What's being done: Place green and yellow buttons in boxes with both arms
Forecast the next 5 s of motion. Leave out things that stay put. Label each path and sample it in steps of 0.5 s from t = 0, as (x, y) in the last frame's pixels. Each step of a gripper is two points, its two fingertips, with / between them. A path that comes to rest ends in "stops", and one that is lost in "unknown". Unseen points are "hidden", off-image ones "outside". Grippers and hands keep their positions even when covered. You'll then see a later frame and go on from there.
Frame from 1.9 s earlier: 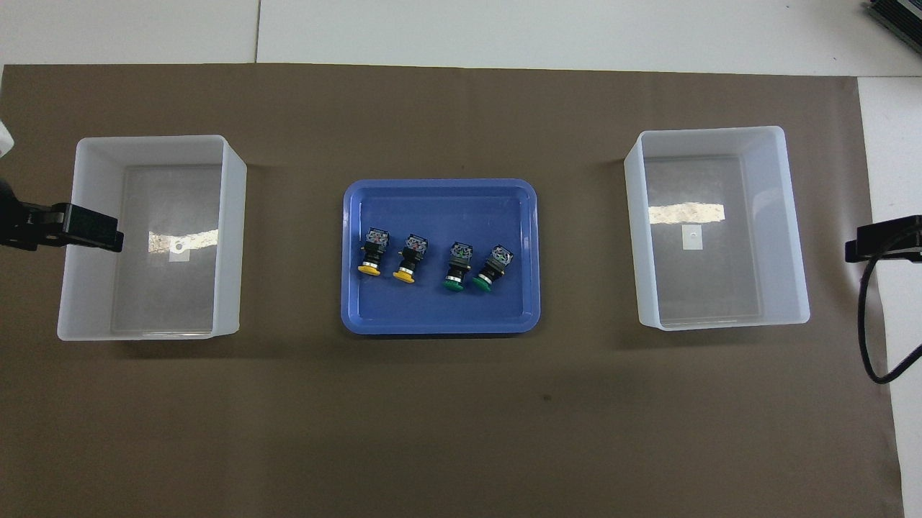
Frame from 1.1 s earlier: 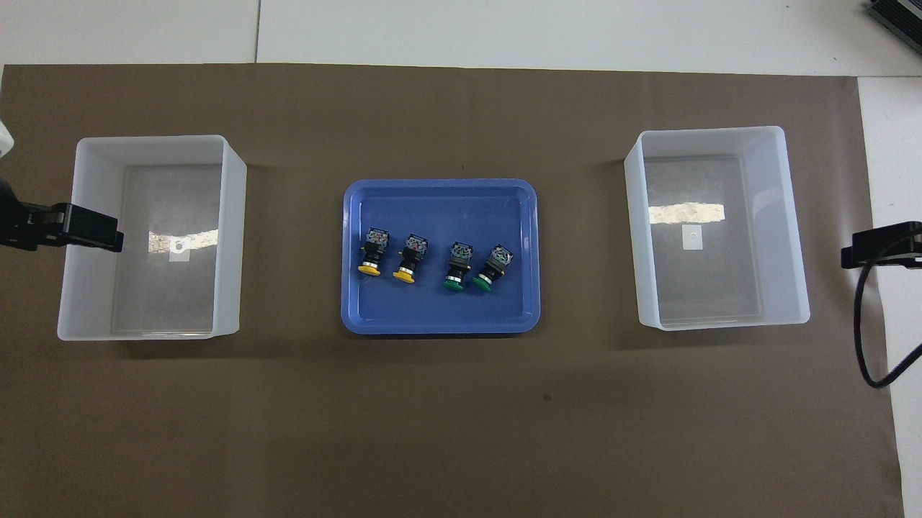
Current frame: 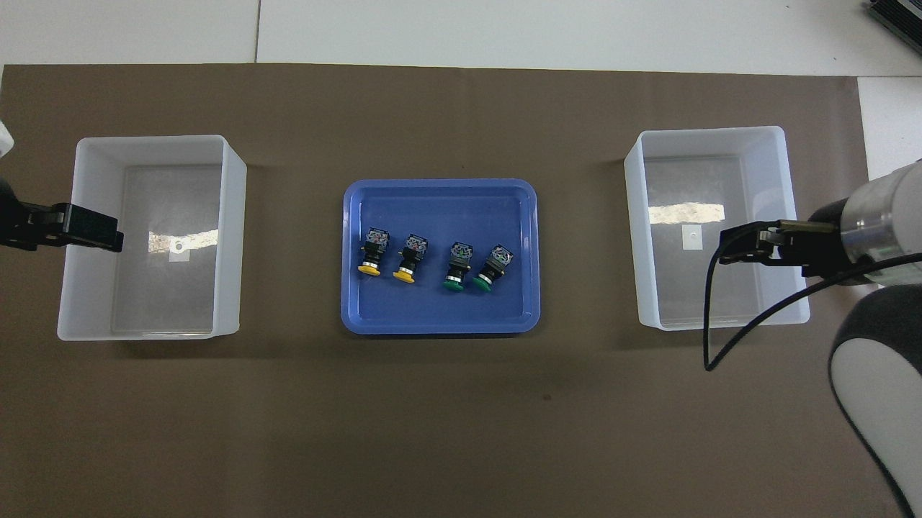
green push button: (493, 268) (493, 268) (493, 268) (493, 268) hidden (493, 268) (493, 268) (491, 264) (517, 250) (613, 223) (688, 209)
robot's right gripper: (799, 267)/(723, 255) (683, 246)/(616, 228) (567, 229)/(515, 203) (518, 253)/(476, 222) (517, 261)/(479, 227) (516, 273)/(481, 238) (517, 275)/(483, 241) (505, 268)/(489, 252) (528, 247)/(511, 231) (626, 213)/(604, 200) (714, 192)/(691, 186)

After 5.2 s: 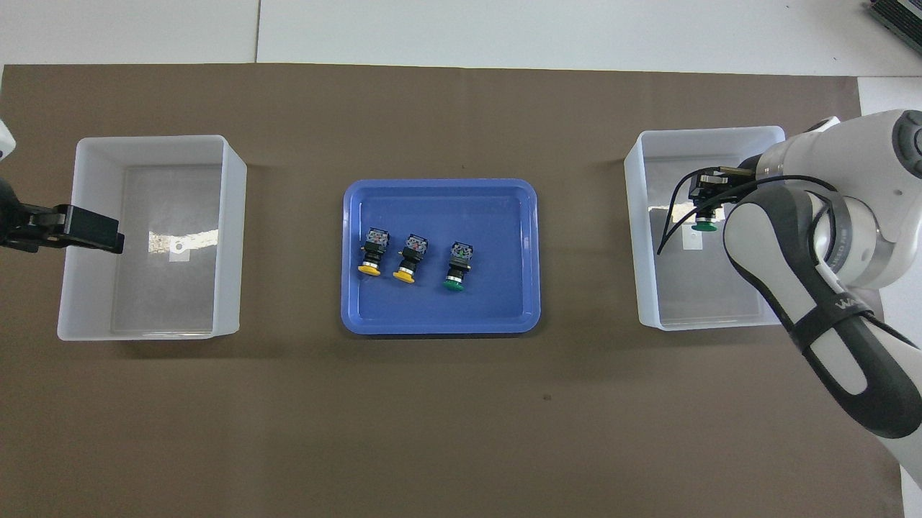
yellow push button: (373, 252) (373, 252) (373, 252) (373, 252) (373, 252) (373, 252) (373, 252) (374, 252) (377, 252) (362, 243) (278, 218)
green push button: (706, 207) (706, 229) (703, 233) (703, 233) (703, 233) hidden hidden (703, 233) stops
robot's left gripper: (113, 243)/(32, 243) (147, 233)/(68, 229) (242, 224)/(172, 220) (336, 215)/(277, 215) (375, 224)/(321, 222) (396, 234)/(345, 233) (398, 243)/(348, 241) (398, 250)/(356, 248) (393, 258)/(368, 256) (374, 247)/(356, 247) (290, 222)/(271, 226)
robot's right gripper: (713, 197)/(692, 193) (714, 218)/(694, 215) (728, 218)/(687, 213) (747, 215)/(696, 207) (702, 222)/(648, 200) (608, 248)/(559, 213) (552, 261)/(513, 220) (536, 268)/(496, 233) (529, 274)/(488, 239) (508, 276)/(466, 244) (482, 277)/(438, 255)

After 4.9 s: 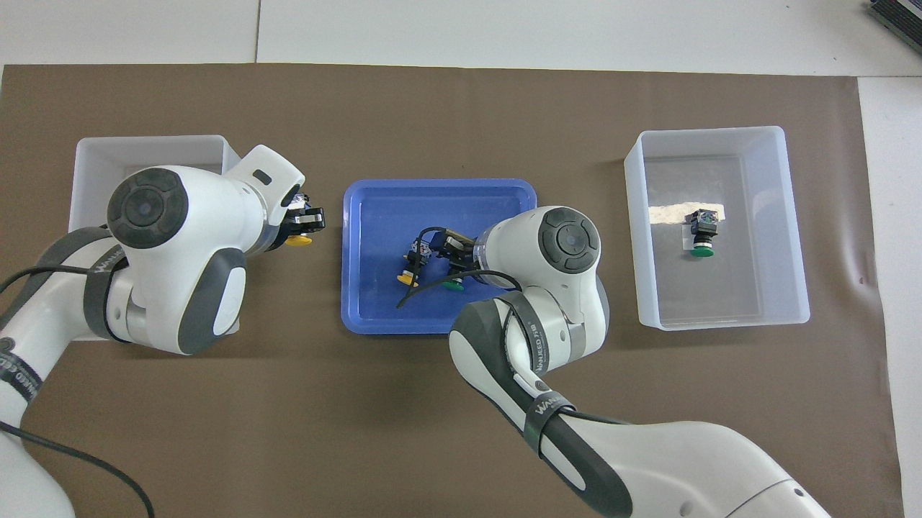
yellow push button: (300, 220) (198, 209) (120, 201) (133, 199) (153, 202) stops
green push button: (458, 266) (458, 267) (459, 268) (500, 250) (648, 223) (698, 238) (673, 256) (663, 259) stops
robot's left gripper: (308, 224)/(289, 227) (190, 216)/(170, 220) (117, 209)/(97, 212) (145, 202)/(126, 204) (156, 206)/(132, 206) (156, 198)/(101, 199) (138, 200)/(77, 200) (240, 205)/(179, 202) (359, 228)/(301, 220) (414, 251)/(364, 241) (436, 259)/(388, 248)
robot's right gripper: (487, 276)/(443, 253) (480, 278)/(441, 259) (470, 277)/(448, 267) (510, 260)/(489, 250) (657, 221)/(634, 216) (714, 240)/(693, 240) (727, 253)/(690, 253) (776, 225)/(718, 219) (847, 231)/(777, 222) outside/(875, 243) outside/(868, 255)

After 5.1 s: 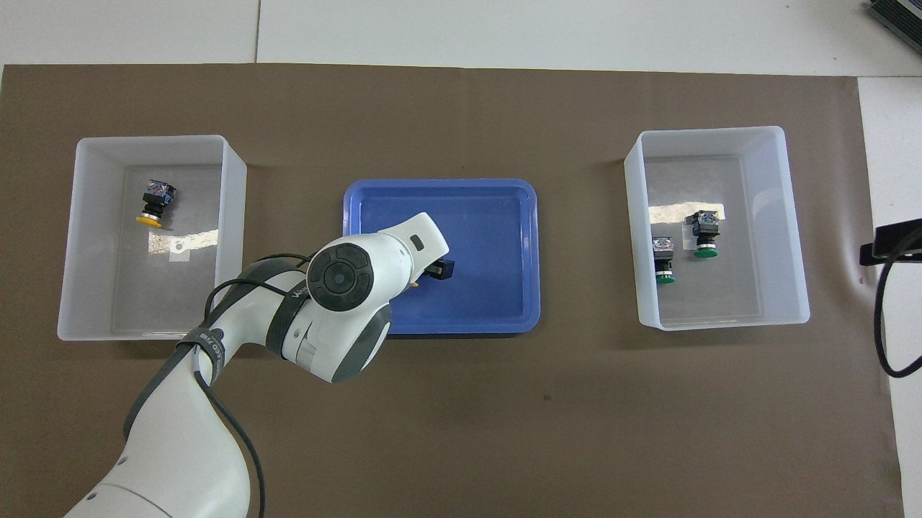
yellow push button: (415, 262) (418, 262) (389, 236) (293, 192) (160, 171) (162, 182) (172, 204) (187, 207) stops
robot's left gripper: (437, 259)/(390, 249) (431, 254)/(399, 249) (407, 229)/(384, 227) (308, 179)/(283, 182) (174, 157)/(148, 158) (178, 173)/(153, 168) (188, 196)/(163, 189) (193, 199)/(139, 183) (185, 214)/(122, 207) (183, 193)/(109, 190) (157, 206)/(80, 205)
robot's right gripper: outside/(867, 256) outside/(867, 257) outside/(864, 257) outside/(839, 258) (915, 270)/(832, 259) (915, 270)/(831, 259) (912, 269)/(828, 259) (916, 260)/(833, 249) (907, 241)/(825, 236) (914, 250)/(831, 244) (915, 250)/(832, 244)

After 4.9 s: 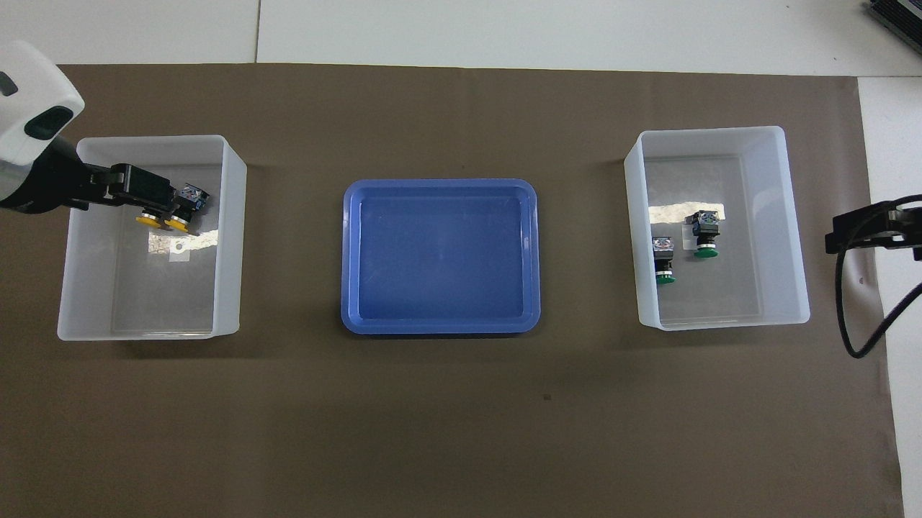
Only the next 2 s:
robot's left gripper: (160, 202)/(83, 201) (142, 212)/(63, 213) (131, 217)/(50, 219) (129, 224)/(49, 223) (130, 235)/(51, 234)

